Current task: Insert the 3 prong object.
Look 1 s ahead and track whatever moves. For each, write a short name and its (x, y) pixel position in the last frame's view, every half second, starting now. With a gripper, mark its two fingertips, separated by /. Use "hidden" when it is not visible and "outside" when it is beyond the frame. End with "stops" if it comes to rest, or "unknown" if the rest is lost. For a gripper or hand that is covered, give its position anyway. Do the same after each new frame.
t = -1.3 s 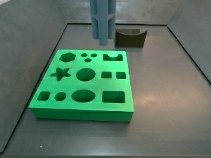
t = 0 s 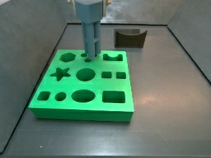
blue three-prong peg: (90, 26) (90, 29) (83, 28)
robot gripper: (75, 15)/(105, 16) (75, 20)/(104, 21) (69, 18)/(96, 19)

